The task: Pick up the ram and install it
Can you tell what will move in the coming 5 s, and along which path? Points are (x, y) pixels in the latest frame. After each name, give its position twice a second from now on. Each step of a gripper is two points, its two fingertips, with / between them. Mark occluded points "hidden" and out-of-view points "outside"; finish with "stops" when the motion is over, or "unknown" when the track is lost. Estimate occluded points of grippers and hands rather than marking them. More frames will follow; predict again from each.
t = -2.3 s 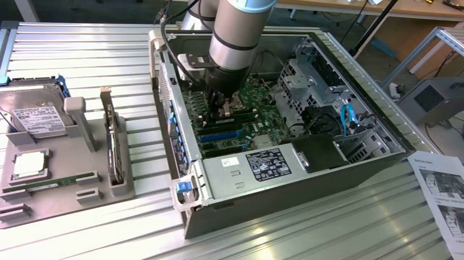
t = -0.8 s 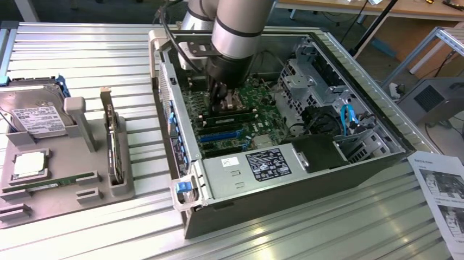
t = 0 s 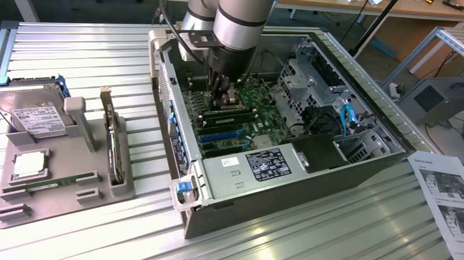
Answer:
black robot gripper: (215, 108)/(215, 106) (216, 105)/(216, 103) (217, 105)/(217, 103) (220, 105)/(220, 103) (226, 105)/(226, 103) (230, 103)/(230, 101) (233, 102)/(233, 100) (237, 100)/(237, 98) (240, 99)/(240, 97) (242, 93)/(242, 91) (243, 88)/(243, 86)

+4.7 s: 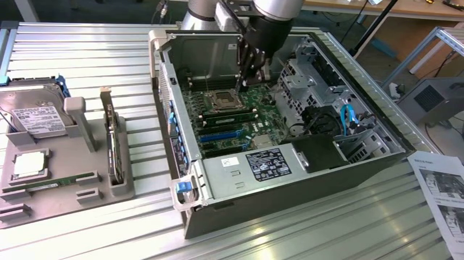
black robot gripper: (242, 91)/(242, 89) (244, 86)/(244, 84) (245, 84)/(245, 82) (245, 84)/(245, 82) (245, 83)/(245, 81) (246, 82)/(246, 80) stops

